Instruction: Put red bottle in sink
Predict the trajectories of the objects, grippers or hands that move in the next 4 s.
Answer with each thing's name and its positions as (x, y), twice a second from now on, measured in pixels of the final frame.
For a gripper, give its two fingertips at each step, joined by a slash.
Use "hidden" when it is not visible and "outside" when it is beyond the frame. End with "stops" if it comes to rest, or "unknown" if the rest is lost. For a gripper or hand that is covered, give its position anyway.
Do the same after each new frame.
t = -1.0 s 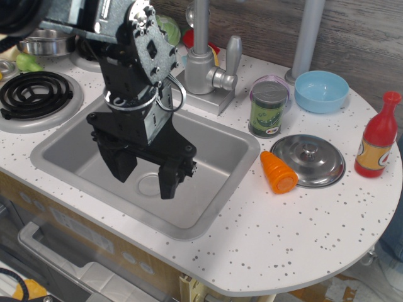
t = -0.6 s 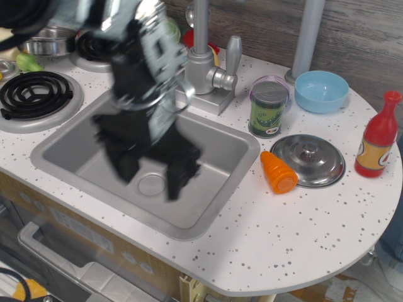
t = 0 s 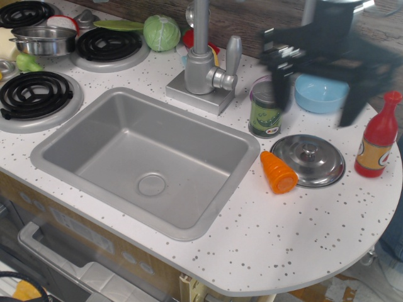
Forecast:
red bottle: (377, 140) (377, 140) (377, 140) (377, 140) (377, 140) (364, 130) (323, 101) (247, 137) (172, 172)
black robot gripper: (281, 111)/(344, 126) (352, 87)/(402, 101) (382, 87)/(402, 104) (372, 94)/(402, 110) (358, 115)/(402, 131) (358, 106)/(386, 117) (326, 75)/(346, 83) (245, 115)/(263, 122) (164, 154)/(180, 160)

